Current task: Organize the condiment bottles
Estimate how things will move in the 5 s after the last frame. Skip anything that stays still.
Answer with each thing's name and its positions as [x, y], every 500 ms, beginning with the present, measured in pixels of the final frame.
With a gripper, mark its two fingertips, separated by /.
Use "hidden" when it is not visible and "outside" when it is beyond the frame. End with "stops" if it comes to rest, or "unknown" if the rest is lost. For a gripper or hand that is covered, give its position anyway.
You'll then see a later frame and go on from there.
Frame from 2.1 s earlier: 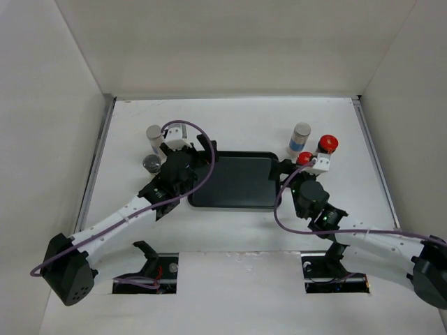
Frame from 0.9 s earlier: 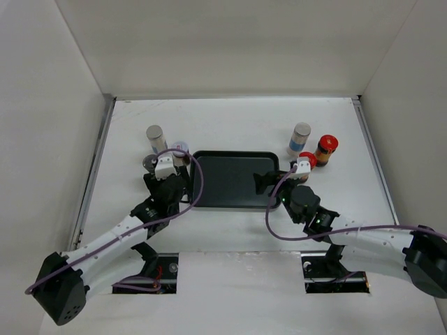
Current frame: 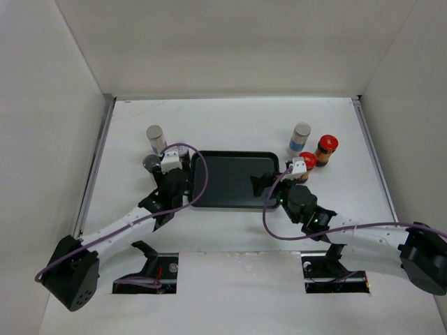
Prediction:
robot's left gripper: [169, 175]/[185, 173] [188, 159]/[205, 158] [193, 154]/[209, 153] [192, 149]/[217, 147] [147, 160]/[171, 149] [144, 172]/[166, 162] [146, 167]/[161, 160] [166, 160]/[185, 157] [217, 157]/[233, 158] [220, 147]/[236, 148] [217, 145]/[235, 145]
robot's right gripper: [251, 176]/[272, 173] [255, 171]/[276, 169] [257, 170]/[278, 169] [257, 170]/[278, 169] [255, 171]/[276, 170] [254, 173]/[274, 171] [253, 174]/[273, 172] [255, 172]/[275, 170] [258, 169]/[278, 168] stops

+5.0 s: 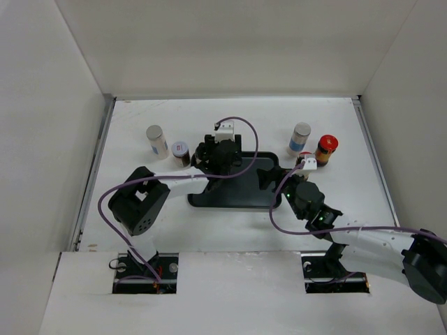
tall white shaker with silver lid: [157, 141] [157, 141] [157, 141] hidden hidden hidden [206, 121] [248, 139] [250, 151] stops
robot's left gripper: [217, 145]/[235, 145] [218, 138]/[243, 138] [184, 122]/[207, 117] [141, 138]/[162, 127] [142, 132]/[161, 123] [146, 132]/[159, 125] [188, 96]/[204, 93] [243, 120]/[259, 121] [246, 133]/[260, 136] [241, 136]/[260, 139] [238, 127]/[263, 130]
robot's right gripper: [258, 169]/[279, 168] [260, 169]/[278, 168] [265, 169]/[273, 168] [258, 170]/[277, 170] [257, 171]/[276, 170] [258, 170]/[277, 169] [264, 166]/[283, 166] [272, 164]/[291, 166] [270, 165]/[290, 167] [270, 166]/[290, 167] [278, 165]/[288, 166]

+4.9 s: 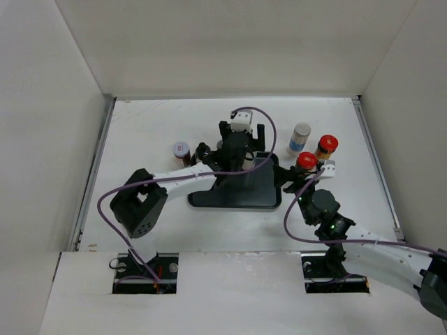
tall shaker with blue label: [299, 139] [299, 139] [299, 139] [299, 139] [298, 138] [275, 140] [270, 153] stops
robot's left gripper: [237, 130]/[262, 133] [216, 120]/[231, 120] [166, 163]/[179, 157] [162, 166]/[176, 158] [163, 166]/[178, 158] [162, 167]/[177, 159] [160, 167]/[175, 158] [157, 168]/[174, 158] [163, 149]/[182, 138] [167, 148]/[187, 139] [170, 151]/[185, 146]
robot's right gripper: [274, 165]/[290, 166] [284, 148]/[292, 149] [296, 115]/[320, 124] [293, 128]/[316, 133] [292, 128]/[308, 131] [271, 132]/[287, 132] [265, 147]/[281, 146] [266, 142]/[290, 144] [272, 161]/[295, 163] [266, 162]/[288, 163] [266, 162]/[288, 163]

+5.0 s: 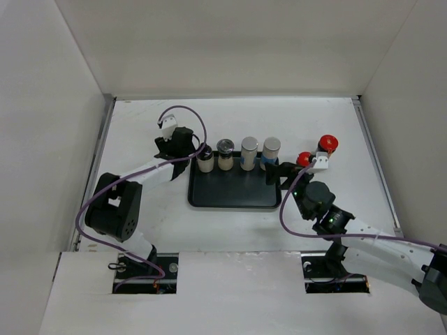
sauce jar with red lid: [303, 167] [303, 167] [303, 167] [303, 167] [303, 167] [303, 167] [303, 167] [302, 167] hidden [246, 181] [236, 181]
robot's left gripper: [170, 151]/[185, 146] [157, 162]/[173, 155] [194, 173]/[211, 172] [199, 175]/[215, 175] [194, 174]/[215, 173] [179, 159]/[203, 154] [174, 162]/[197, 156] [173, 163]/[195, 156] [168, 165]/[189, 157] [157, 171]/[177, 160] [156, 173]/[176, 161]
robot's right gripper: [266, 162]/[288, 163] [265, 163]/[287, 163] [274, 163]/[279, 164] [280, 164]/[280, 164] [292, 159]/[312, 165] [300, 155]/[323, 164] [293, 157]/[316, 164] [297, 158]/[314, 164] [290, 158]/[309, 162] [232, 177]/[250, 173] [220, 175]/[242, 170]

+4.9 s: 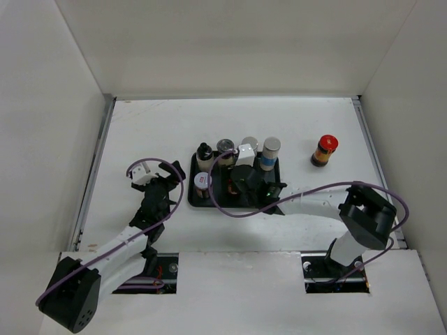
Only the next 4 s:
sauce jar with red lid: [325, 151] [325, 151] [325, 151] [324, 150] [313, 155] [294, 168] hidden [264, 180] [264, 180]
robot's left gripper: [156, 173]/[176, 161] [156, 172]/[176, 160] [158, 171]/[178, 160] [160, 172]/[180, 161] [160, 173]/[180, 162] [157, 175]/[177, 163] [154, 175]/[175, 162] [156, 169]/[178, 156] [161, 163]/[185, 151]
robot's right gripper: [222, 177]/[242, 172] [274, 134]/[282, 135] [319, 136]/[341, 146] [315, 140]/[335, 149] [312, 146]/[329, 153] [282, 164]/[301, 166] [257, 177]/[275, 176] [256, 162]/[280, 162] [306, 146]/[324, 159]

